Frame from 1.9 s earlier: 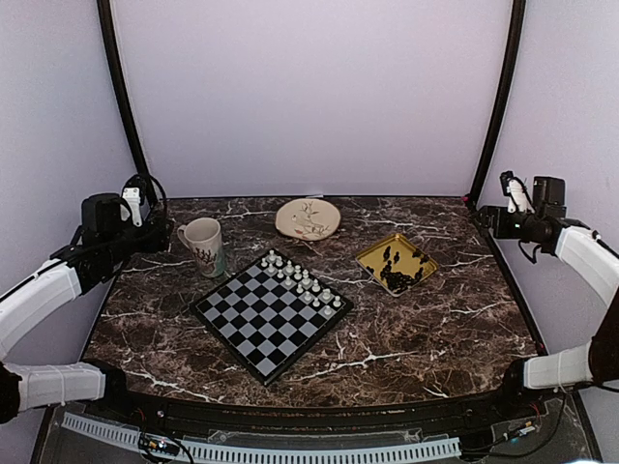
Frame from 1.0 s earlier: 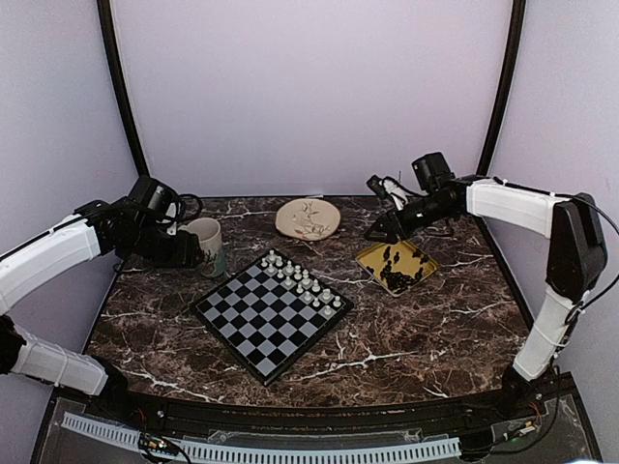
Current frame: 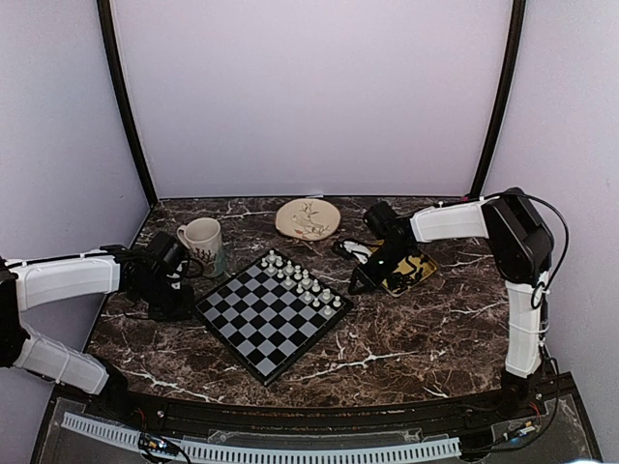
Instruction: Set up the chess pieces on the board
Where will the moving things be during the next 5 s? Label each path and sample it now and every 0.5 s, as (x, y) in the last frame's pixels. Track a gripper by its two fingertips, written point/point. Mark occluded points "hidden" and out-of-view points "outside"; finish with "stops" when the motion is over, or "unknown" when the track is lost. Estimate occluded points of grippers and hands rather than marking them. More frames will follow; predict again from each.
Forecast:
chessboard: (272, 311) (272, 311) (274, 313) (277, 314) (281, 313) (283, 313) (290, 315) (294, 318) (299, 321) stops
robot's left gripper: (190, 317)/(190, 317) (195, 321)/(196, 320) (201, 324)/(201, 324) (211, 329)/(211, 329) (218, 328)/(219, 328) (218, 321)/(218, 321) (227, 328)/(227, 328) (233, 334)/(233, 334) (218, 313)/(232, 315) (222, 282)/(238, 284) (228, 282)/(244, 284)
robot's right gripper: (350, 293)/(351, 292) (345, 297)/(346, 296) (343, 304)/(344, 303) (350, 321)/(350, 320) (352, 327)/(352, 326) (346, 310)/(346, 309) (356, 323)/(356, 322) (364, 331)/(365, 330) (384, 304)/(387, 301) (410, 240)/(411, 239) (426, 266)/(427, 266)

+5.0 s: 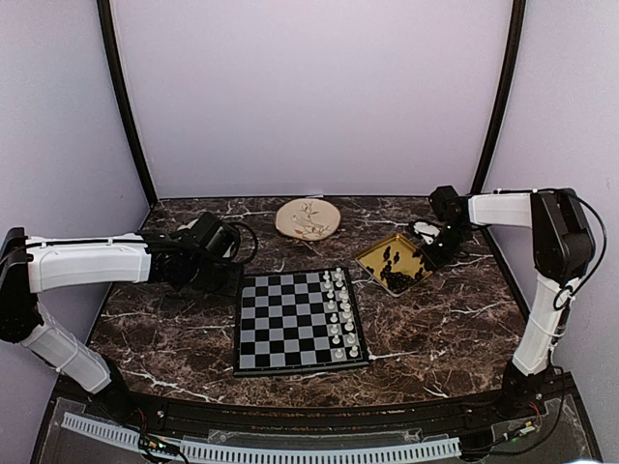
gold square tray: (397, 264) (401, 270) (408, 281) (414, 289) stops
black chess piece: (397, 257) (402, 263) (411, 275) (416, 283) (417, 284) (417, 284) (417, 284) (417, 284) (415, 279) (404, 248) (383, 254)
black chess piece: (387, 253) (393, 259) (402, 269) (407, 276) stops
black chess piece: (419, 274) (422, 281) (427, 295) (431, 303) stops
black chess piece: (389, 265) (393, 271) (400, 281) (404, 288) stops
robot's left gripper: (228, 281)/(244, 283) (229, 282)/(245, 284) (234, 283)/(249, 285) (238, 285)/(253, 287) (233, 271)/(267, 281) (226, 243)/(261, 256) (224, 249)/(259, 263) (218, 245)/(252, 260) (220, 251)/(251, 263) (220, 302)/(221, 302) (234, 328)/(234, 328)
robot's right gripper: (427, 268)/(427, 267) (426, 278)/(427, 277) (434, 300)/(435, 300) (438, 308)/(439, 308) (426, 266)/(435, 258) (411, 273)/(419, 267) (416, 281)/(420, 278) (417, 282)/(420, 280) (419, 280)/(420, 279) (405, 245)/(406, 244) (383, 251)/(384, 249)

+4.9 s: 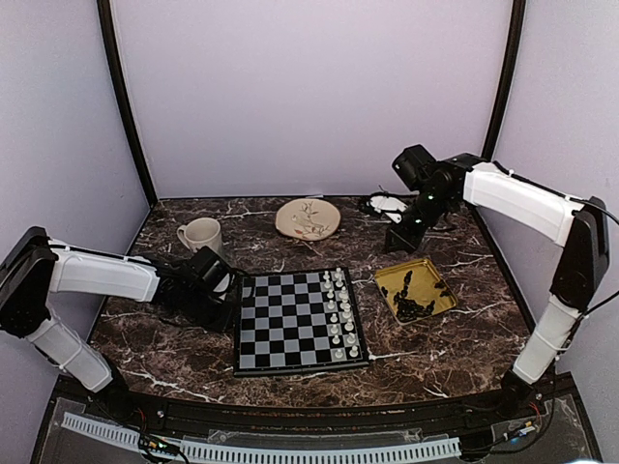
chessboard: (299, 321) (311, 322) (323, 322) (326, 321) stops
black chess piece: (386, 251) (362, 271) (349, 286) (338, 304) (325, 323) (307, 348) (302, 352) (303, 357) stops
robot's left gripper: (231, 326)/(232, 326) (246, 331)/(246, 331) (257, 332)/(257, 332) (265, 333)/(265, 333) (229, 304)/(247, 306) (219, 302)/(238, 303) (217, 304)/(236, 305) (218, 305)/(237, 306) (218, 305)/(238, 307) (223, 299)/(242, 301) (256, 278)/(272, 285)
robot's right gripper: (387, 249)/(388, 247) (364, 271)/(364, 269) (352, 283)/(352, 281) (353, 284)/(353, 282) (326, 327)/(326, 325) (310, 350)/(309, 348) (306, 353)/(306, 350) (306, 358)/(306, 356) (306, 363)/(305, 356) (307, 360)/(305, 343) (400, 275)/(405, 266)

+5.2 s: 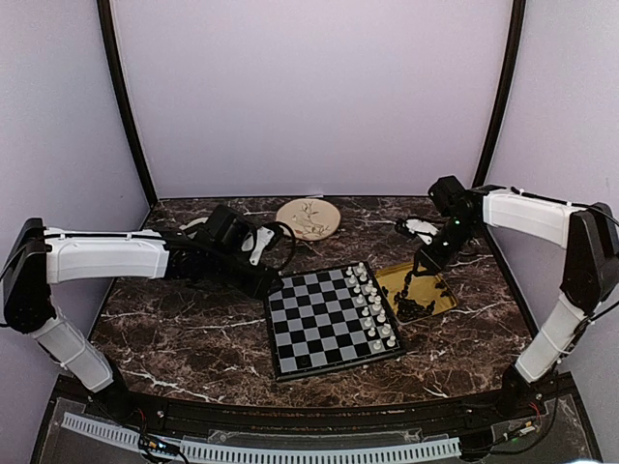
black chess piece: (408, 277) (408, 277) (408, 277) (412, 262) (351, 267) (286, 340) (285, 345) stops
robot's left gripper: (268, 279)/(282, 287) (272, 281)/(287, 289) (271, 287)/(285, 294) (269, 286)/(284, 293) (236, 275)/(253, 280) (205, 272)/(223, 276) (202, 276)/(221, 279) (201, 277)/(219, 280) (201, 277)/(219, 281) (215, 278)/(232, 283) (247, 265)/(262, 271)
robot's right gripper: (415, 274)/(423, 265) (407, 279)/(416, 272) (406, 276)/(410, 273) (411, 262)/(412, 261) (351, 266)/(352, 263) (287, 351)/(286, 347) (281, 348)/(281, 345) (283, 349)/(282, 346) (284, 355)/(283, 342) (314, 275)/(316, 260) (411, 263)/(418, 253)

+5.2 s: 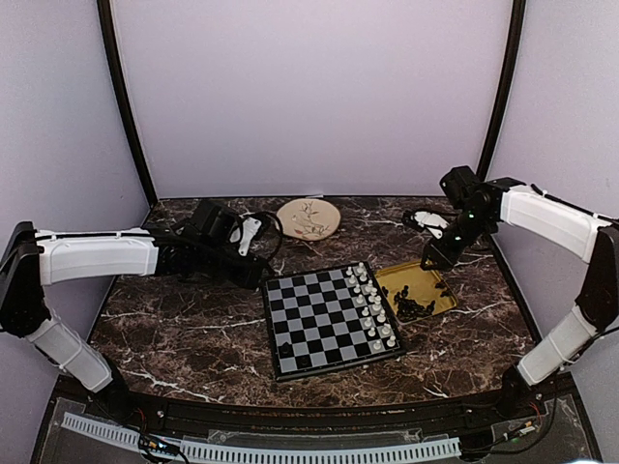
black chess piece: (431, 305) (431, 305) (431, 305) (431, 301) (409, 276) (351, 284) (299, 317) (286, 330) (284, 334) stops
robot's left gripper: (259, 268)/(274, 275) (275, 271)/(290, 279) (275, 271)/(290, 279) (275, 274)/(289, 283) (271, 274)/(286, 283) (248, 264)/(265, 272) (208, 262)/(227, 267) (203, 264)/(222, 268) stops
robot's right gripper: (422, 267)/(429, 258) (434, 297)/(441, 288) (431, 304)/(436, 299) (433, 302)/(435, 300) (426, 272)/(427, 270) (346, 274)/(347, 271) (293, 320)/(292, 317) (288, 332)/(288, 329) (284, 335)/(284, 332) stops

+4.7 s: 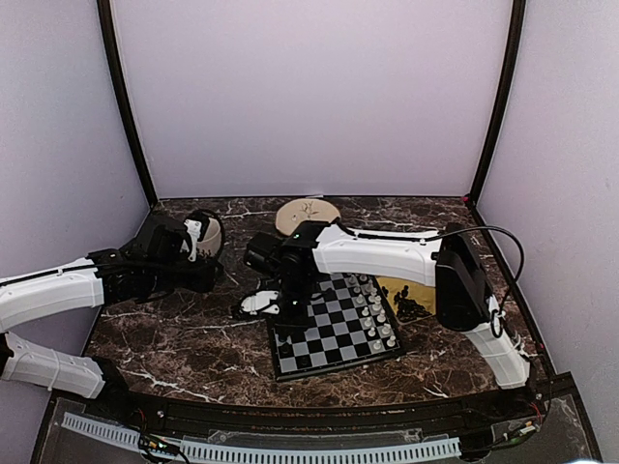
black chess piece: (405, 290) (405, 290) (405, 290) (405, 290) (405, 290) (405, 290) (405, 290) (404, 290) (404, 289) (385, 278) (333, 313)
robot's left gripper: (202, 264)/(222, 268) (203, 265)/(222, 270) (230, 263)/(248, 269) (293, 277)/(307, 285) (306, 279)/(318, 286) (303, 283)/(315, 290) (300, 287)/(312, 295) (300, 287)/(312, 294) (298, 287)/(310, 294) (293, 287)/(305, 295) (226, 260)/(259, 272)
robot's right gripper: (283, 337)/(283, 333) (283, 340)/(282, 330) (324, 289)/(326, 277) (417, 284)/(423, 276) (409, 284)/(416, 277) (404, 285)/(408, 279) (406, 279)/(411, 273) (400, 288)/(405, 282) (405, 288)/(407, 286) (395, 268)/(397, 265) (334, 313)/(334, 309)

